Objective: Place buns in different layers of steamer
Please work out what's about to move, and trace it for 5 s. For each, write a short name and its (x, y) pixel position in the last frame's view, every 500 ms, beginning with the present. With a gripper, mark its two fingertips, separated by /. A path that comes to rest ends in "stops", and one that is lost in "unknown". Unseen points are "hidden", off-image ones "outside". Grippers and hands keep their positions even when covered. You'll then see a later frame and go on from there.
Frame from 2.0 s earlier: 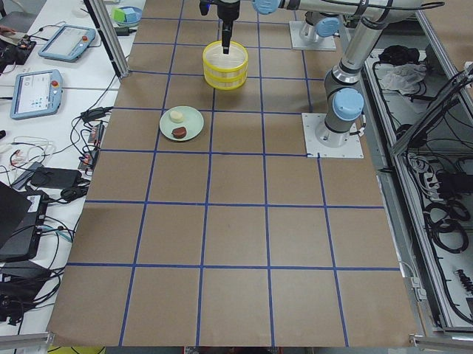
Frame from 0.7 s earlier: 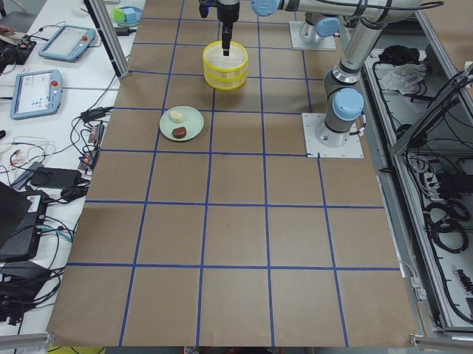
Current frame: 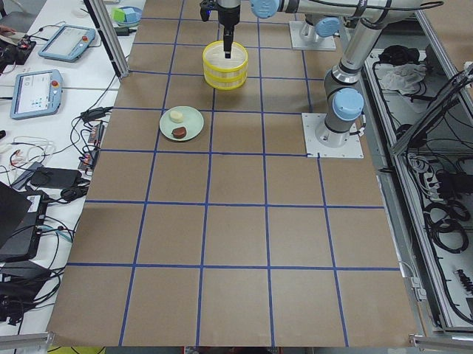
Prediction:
white bun: (177, 116) (177, 116) (177, 116) (177, 116) (177, 116) (177, 116) (177, 116) (177, 117) (176, 112) (175, 107) (175, 100)
robot's left gripper: (228, 60)/(230, 47) (225, 74)/(226, 59) (200, 89)/(203, 75) (181, 104)/(188, 91) (172, 114)/(183, 103) (174, 120)/(184, 108) (173, 121)/(183, 110) (174, 121)/(181, 113) (175, 118)/(178, 115) (173, 110)/(174, 109) (175, 101)/(175, 100)
robot's right gripper: outside outside outside outside outside (222, 21)/(222, 10) (221, 47)/(220, 37) (221, 51)/(220, 41) (221, 50)/(220, 42) (221, 47)/(221, 46) (223, 35)/(223, 34)

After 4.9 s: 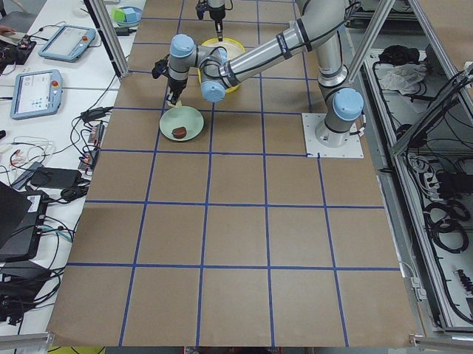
white bun: (174, 103) (177, 91) (188, 82) (206, 74) (222, 66) (222, 66) (222, 66) hidden hidden hidden hidden
yellow steamer layer: (223, 58) (226, 34) (228, 19) (230, 9) (231, 0) (231, 0) (229, 2) (224, 21) (221, 37) (219, 49) (218, 60)
robot's left gripper: (174, 103)/(175, 102) (178, 88)/(179, 87) (194, 66)/(194, 65) (213, 66)/(214, 65) (217, 70)/(219, 58) (218, 69)/(219, 55) (210, 73)/(211, 59) (192, 88)/(195, 74) (185, 102)/(186, 88) (181, 113)/(181, 99) (182, 122)/(179, 108)
robot's right gripper: (222, 40)/(222, 39) (225, 12)/(225, 11) outside outside outside outside outside (223, 10)/(223, 9) (217, 29)/(217, 28) (218, 40)/(218, 39) (220, 45)/(220, 44)

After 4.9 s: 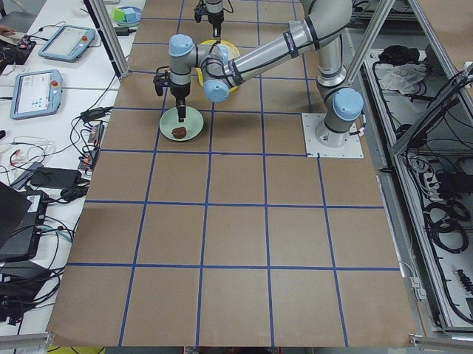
brown bun: (179, 133) (179, 133) (179, 133) (179, 133) (179, 133) (179, 133) (179, 133) (179, 132) (179, 132) (180, 122) (185, 93)
robot's left gripper: (181, 122)/(179, 107) (183, 125)/(180, 111) (181, 128)/(178, 115) (183, 131)/(176, 118) (180, 131)/(171, 118) (180, 134)/(172, 121) (182, 136)/(175, 123) (182, 136)/(177, 125) (180, 133)/(179, 130) (175, 125)/(174, 124) (173, 99)/(172, 98)
robot's right gripper: (219, 44)/(219, 43) (221, 47)/(221, 46) (221, 49)/(221, 48) (221, 48)/(222, 44) (224, 24)/(225, 13) outside outside stops

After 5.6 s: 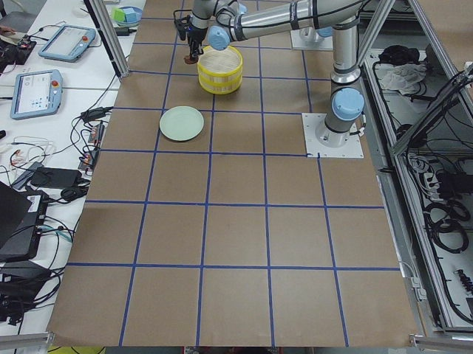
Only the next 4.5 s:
brown bun: (191, 59) (204, 58) (213, 58) stops
robot's left gripper: (192, 61)/(192, 59) (210, 56)/(209, 55) (217, 59)/(208, 47) (212, 56)/(205, 42) (202, 63)/(200, 47) (203, 68)/(203, 54) (219, 59)/(219, 45) (223, 60)/(223, 45) stops

